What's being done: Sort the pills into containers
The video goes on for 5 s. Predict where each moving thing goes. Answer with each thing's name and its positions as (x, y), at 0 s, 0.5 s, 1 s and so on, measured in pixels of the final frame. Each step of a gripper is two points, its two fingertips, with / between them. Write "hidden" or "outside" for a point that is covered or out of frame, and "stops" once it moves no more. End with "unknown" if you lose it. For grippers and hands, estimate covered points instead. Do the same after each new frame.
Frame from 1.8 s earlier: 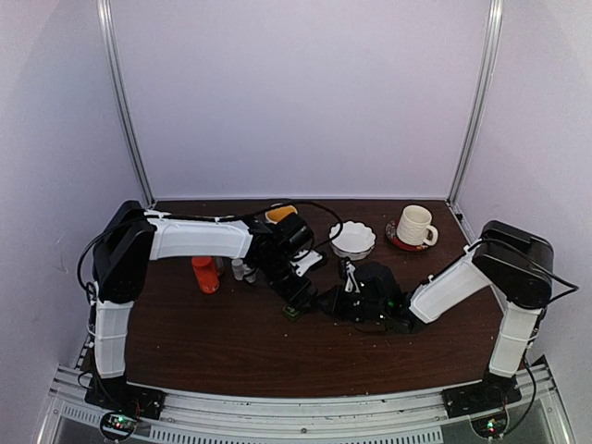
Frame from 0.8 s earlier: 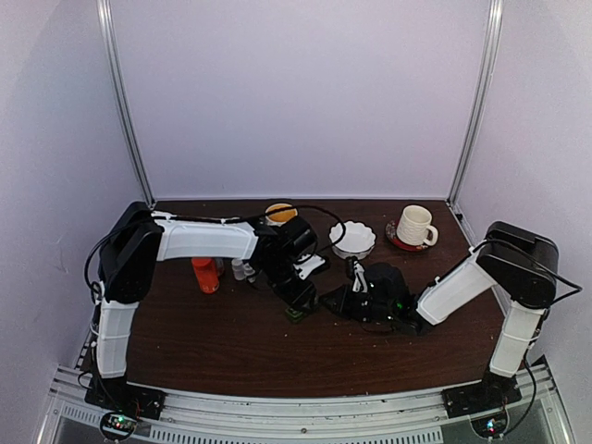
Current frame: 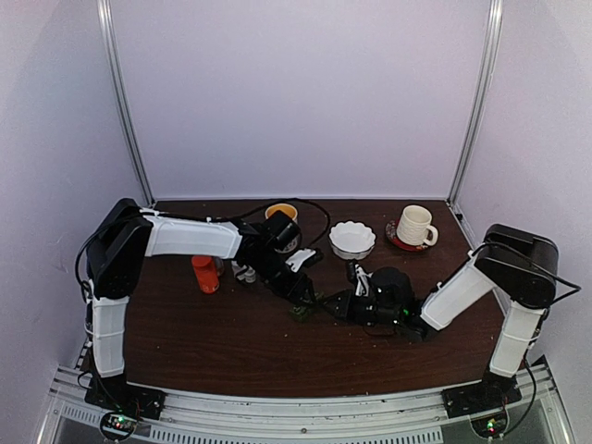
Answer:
green pill organizer: (307, 306) (305, 307) (309, 311) (310, 310) (307, 307) (306, 308) (307, 310) (310, 312) (315, 314) stops
robot's left gripper: (304, 301)/(314, 305) (304, 302)/(313, 306) (305, 304)/(318, 308) (298, 290)/(315, 297) (293, 297)/(312, 306) (293, 299)/(293, 299) (293, 308)/(293, 308) (302, 301)/(302, 301) (303, 304)/(303, 304) (302, 291)/(314, 295) (304, 304)/(317, 308)
robot's right gripper: (320, 303)/(320, 303) (316, 300)/(316, 300) (316, 306)/(316, 306) (314, 302)/(317, 302) (315, 303)/(320, 302) (312, 303)/(317, 301) (310, 304)/(315, 301) (305, 306)/(311, 303) (309, 311)/(314, 308) (313, 311)/(315, 309) (316, 313)/(316, 313)

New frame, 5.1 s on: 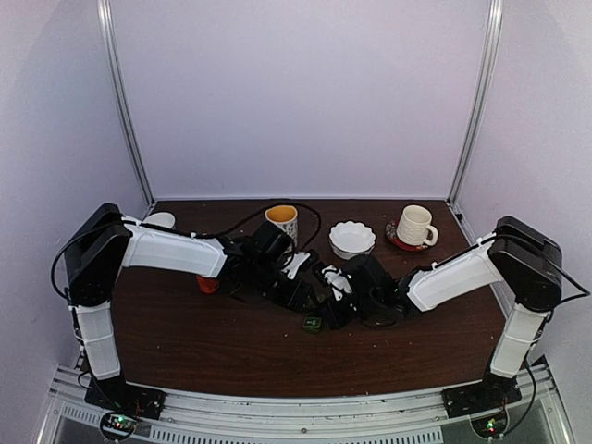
robot's left gripper: (305, 305)/(319, 309) (305, 303)/(314, 306) (301, 297)/(307, 299) (299, 288)/(305, 289) (300, 291)/(306, 293) (298, 293)/(307, 295) (297, 276)/(311, 281) (293, 302)/(312, 314) (286, 304)/(306, 321) (292, 299)/(310, 317) (290, 303)/(307, 321)

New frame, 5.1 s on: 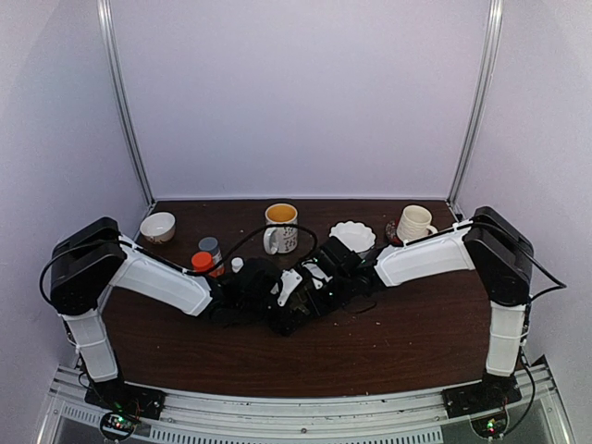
robot's left gripper: (290, 303)/(307, 320) (291, 302)/(305, 315) (285, 287)/(299, 296) (284, 293)/(299, 301) (284, 282)/(301, 291) (281, 296)/(299, 305) (285, 290)/(307, 300) (280, 300)/(303, 311) (285, 290)/(300, 298) (313, 299)/(317, 301) (305, 307)/(311, 310)
robot's right gripper: (308, 310)/(308, 310) (308, 309)/(308, 309) (307, 310)/(307, 310) (307, 309)/(307, 309) (307, 309)/(307, 309) (306, 287)/(306, 287) (327, 301)/(330, 300) (328, 296)/(331, 295) stops

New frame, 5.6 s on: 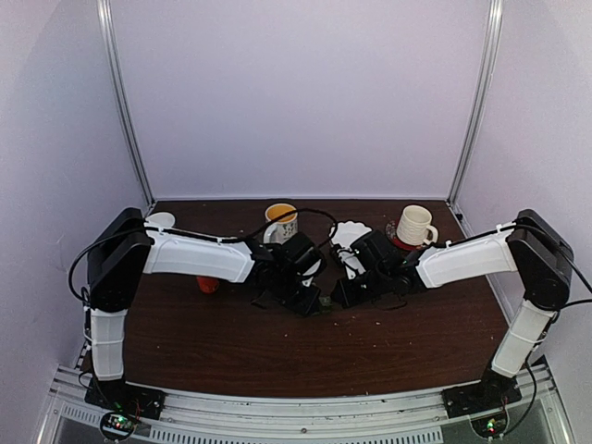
robot's left gripper: (305, 305)/(315, 309) (290, 306)/(297, 311) (291, 303)/(298, 308) (294, 306)/(299, 309) (296, 308)/(299, 310) (296, 309)/(299, 310) (296, 308)/(298, 310) (296, 308)/(298, 310) (294, 308)/(299, 311) (295, 294)/(304, 300) (280, 291)/(290, 295)
robot's right gripper: (332, 297)/(334, 296) (333, 299)/(335, 298) (330, 307)/(339, 301) (310, 313)/(322, 301) (305, 321)/(317, 307) (308, 322)/(321, 308) (315, 308)/(324, 300) (319, 309)/(330, 302) (318, 307)/(332, 298) (321, 293)/(336, 283) (314, 300)/(316, 299)

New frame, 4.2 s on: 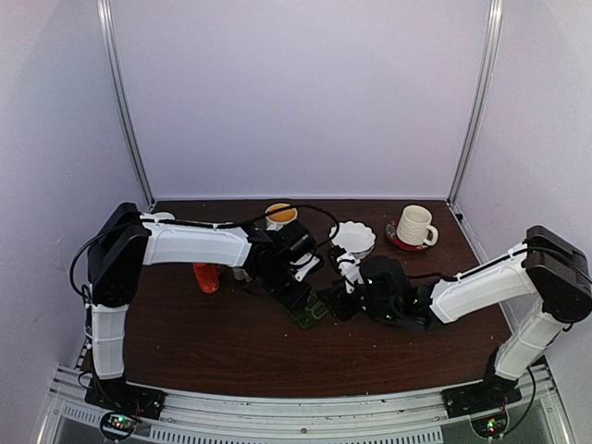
robot's left gripper: (296, 302)/(304, 307) (284, 287)/(294, 293) (281, 298)/(290, 302) (283, 292)/(293, 295) (282, 304)/(289, 306) (284, 306)/(290, 308) (283, 307)/(289, 308) (280, 302)/(287, 304) (277, 307)/(283, 308) stops
robot's right gripper: (318, 294)/(333, 285) (320, 297)/(333, 289) (306, 302)/(306, 302) (302, 313)/(302, 313) (299, 313)/(299, 313) (292, 300)/(292, 300) (298, 302)/(298, 302) (298, 306)/(298, 306) (297, 306)/(297, 306) (296, 304)/(296, 304) (291, 303)/(291, 303)

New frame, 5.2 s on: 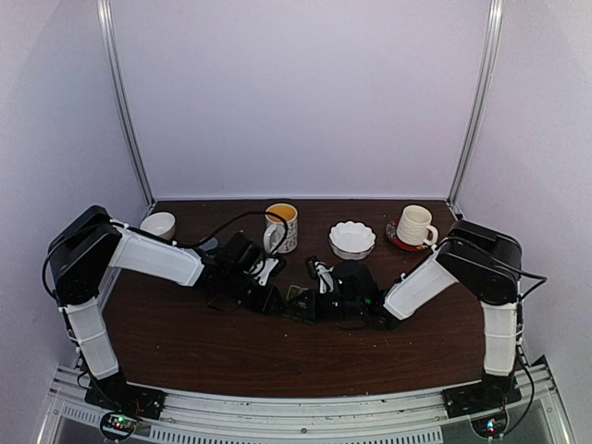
green pill organizer: (302, 304) (302, 305) (300, 300) (309, 296) stops
orange pill bottle: hidden hidden hidden (205, 273) (205, 273) (205, 273) (207, 274) (213, 277) (225, 283) (271, 307) (271, 306)
robot's left gripper: (280, 308)/(284, 310) (280, 309)/(284, 310) (280, 309)/(284, 310) (280, 307)/(285, 308) (249, 263)/(261, 267) (181, 253)/(214, 258) (184, 264)/(211, 269) (193, 260)/(210, 264) (217, 270)/(232, 276) (262, 290)/(277, 303) (243, 283)/(271, 303)
robot's right gripper: (290, 305)/(290, 305) (292, 297)/(292, 297) (291, 314)/(291, 314) (293, 296)/(293, 296) (310, 277)/(310, 277) (313, 278)/(313, 278) (314, 281)/(315, 281) (314, 281)/(315, 281) (307, 281)/(309, 280) (301, 290)/(305, 288) (291, 288)/(309, 277)

